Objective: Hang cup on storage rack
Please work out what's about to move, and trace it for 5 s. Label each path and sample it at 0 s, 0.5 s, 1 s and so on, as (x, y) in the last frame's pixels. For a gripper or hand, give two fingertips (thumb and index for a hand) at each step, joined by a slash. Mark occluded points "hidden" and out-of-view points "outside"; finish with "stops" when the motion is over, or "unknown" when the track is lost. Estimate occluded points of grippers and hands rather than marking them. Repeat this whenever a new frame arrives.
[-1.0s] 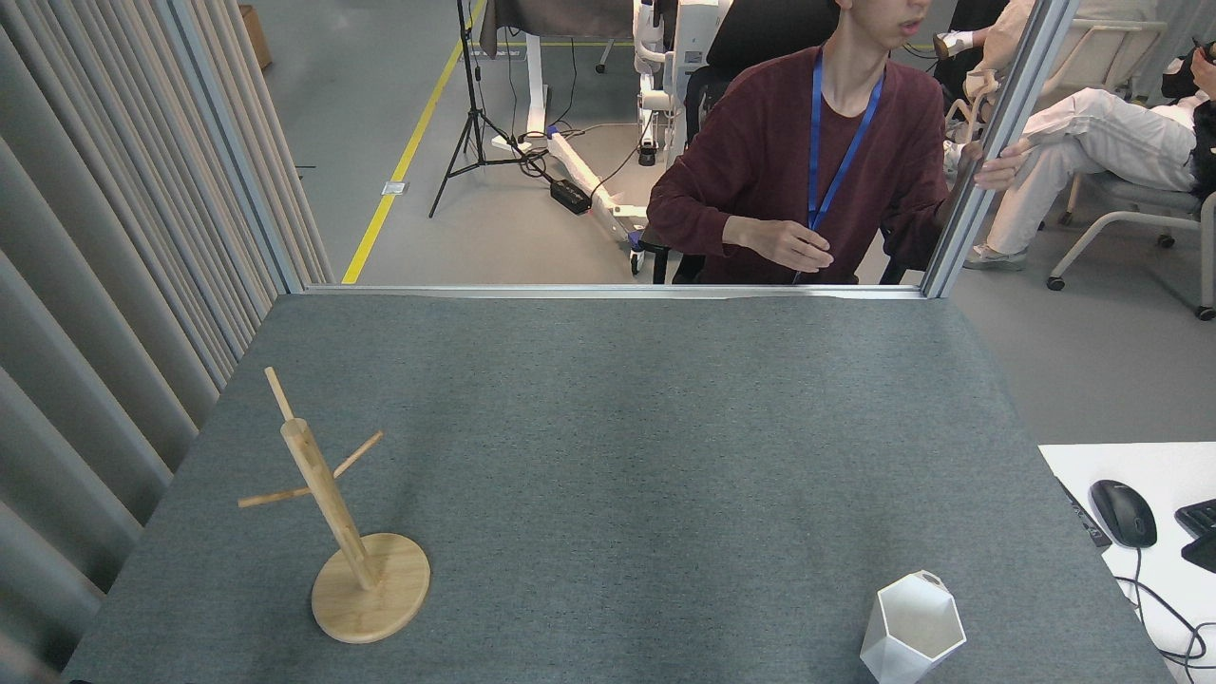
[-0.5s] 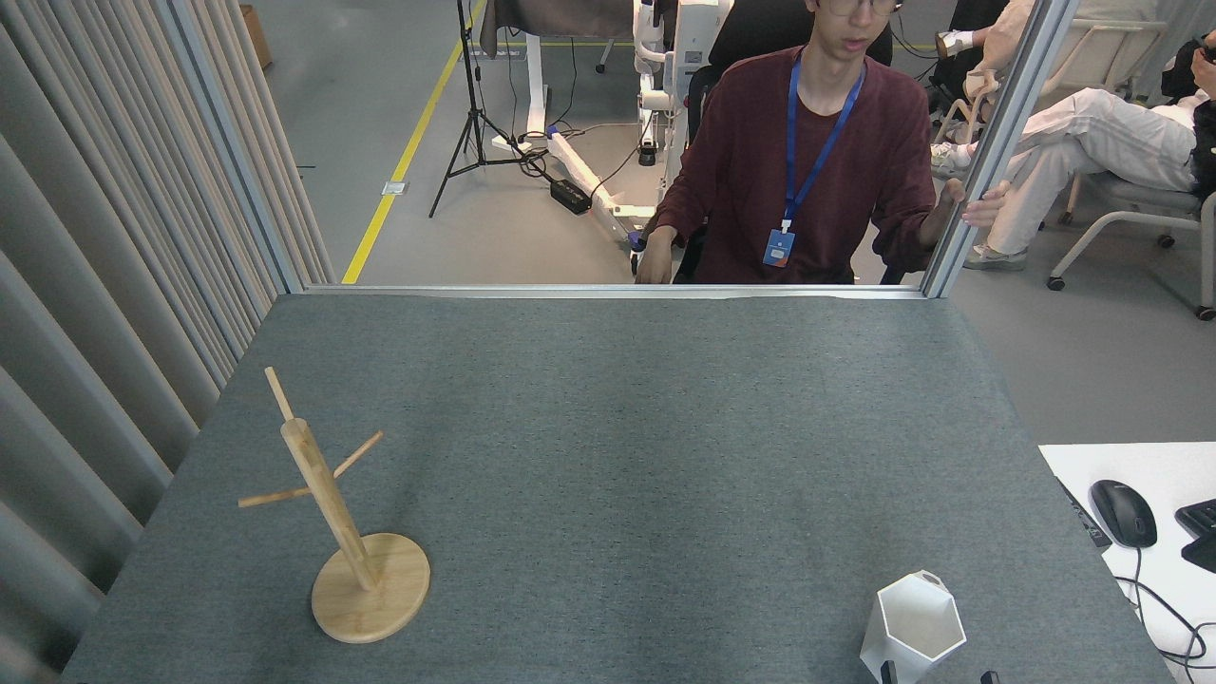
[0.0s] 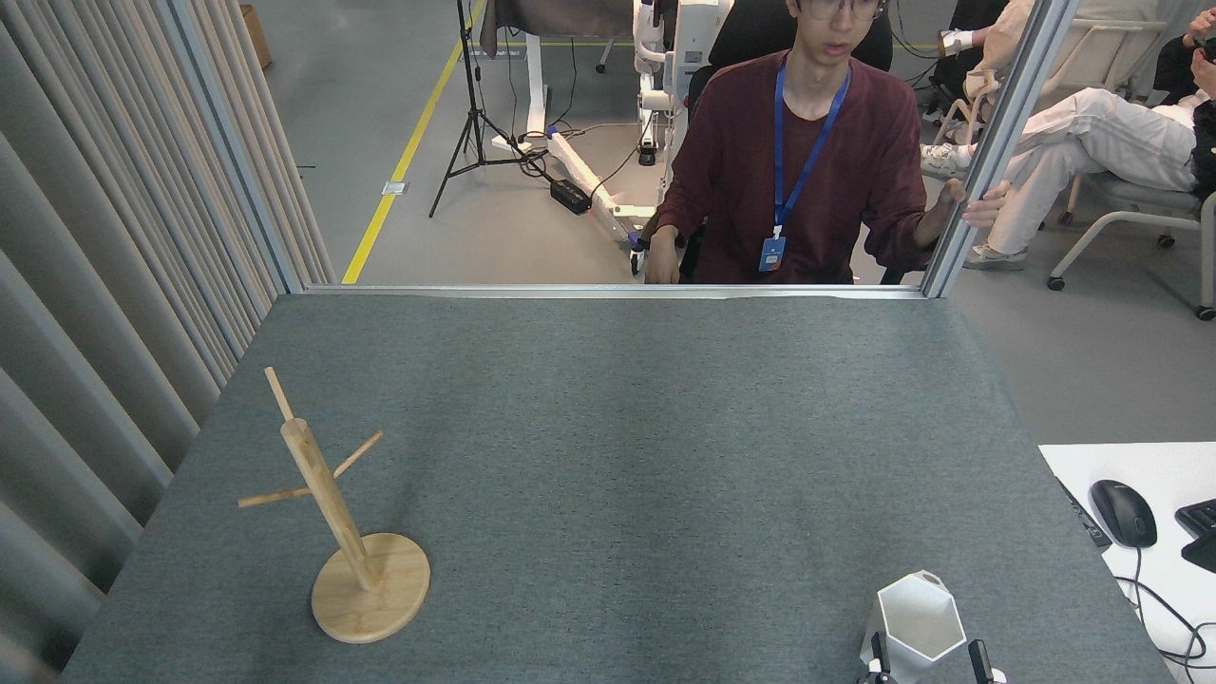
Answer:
white hexagonal cup: (912, 631) (922, 613) (944, 566) (803, 525) (617, 562) (583, 608) (571, 624) (561, 633) (537, 634) (265, 612) (195, 579)
hand on the left: (676, 277)/(665, 295) (679, 279)/(667, 296) (680, 279)/(669, 296) (834, 300)/(835, 317) (1074, 383)/(1095, 409) (1142, 475)/(1165, 510) (1143, 487)/(1159, 524) stops
hand on the right: (954, 182)/(1007, 186) (956, 184)/(1008, 183) (956, 184)/(1007, 184) (984, 204)/(1025, 206) (1032, 237)/(1056, 243) outside outside outside outside outside outside
robot's left gripper: (81, 681)/(181, 681) outside/(167, 682) (178, 640)/(271, 661) (491, 598)/(561, 663) (559, 597)/(626, 669) (559, 598)/(626, 669) (582, 603)/(609, 631) (586, 605)/(613, 634) (564, 602)/(593, 630) (251, 575)/(291, 588) (177, 537)/(219, 547)
robot's right gripper: (969, 638)/(879, 634) (940, 624)/(885, 620) (955, 571)/(908, 567) (791, 506)/(744, 510) (629, 560)/(579, 578) (587, 609)/(536, 633) (602, 622)/(510, 667) (589, 621)/(483, 680) (828, 545)/(731, 542) (879, 657)/(786, 664) (878, 657)/(785, 664)

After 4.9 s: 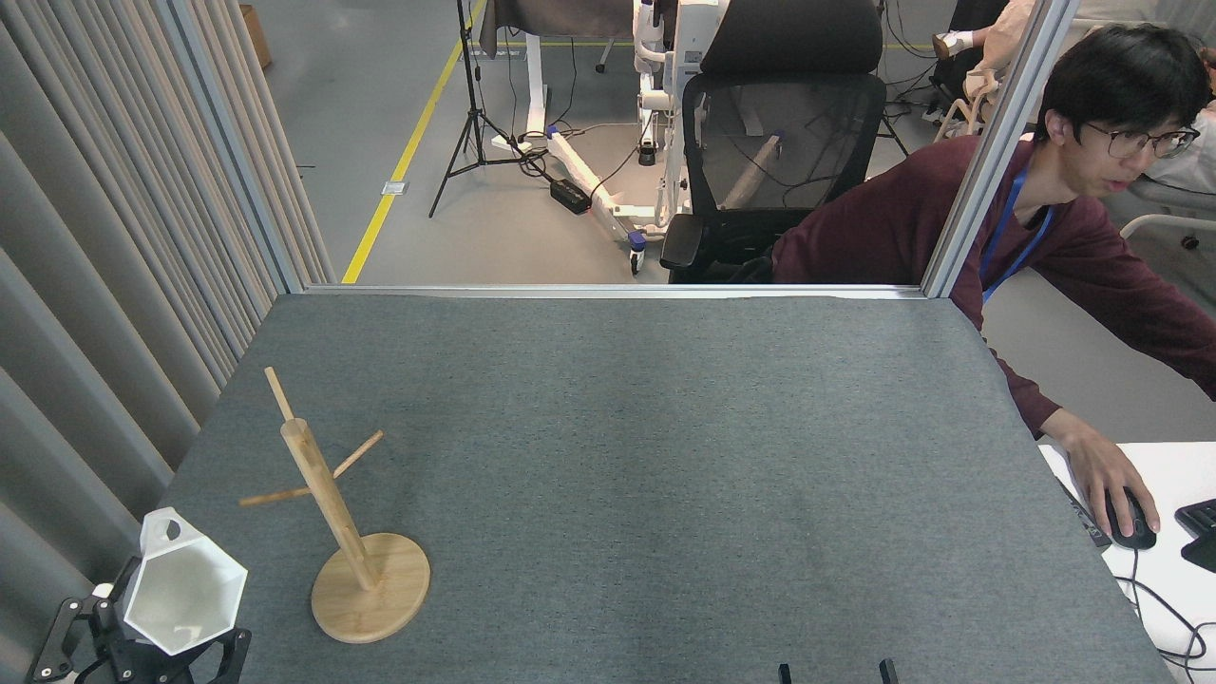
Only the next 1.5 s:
white hexagonal cup: (184, 585) (247, 551) (298, 549) (298, 549)
hand on the left: (1146, 492)/(1157, 530) (1144, 492)/(1155, 530) (1108, 408)/(1129, 438) (908, 264)/(919, 280)
robot's left gripper: (172, 544)/(214, 554) (232, 514)/(271, 527) (254, 530)/(335, 564) (160, 640)/(259, 655)

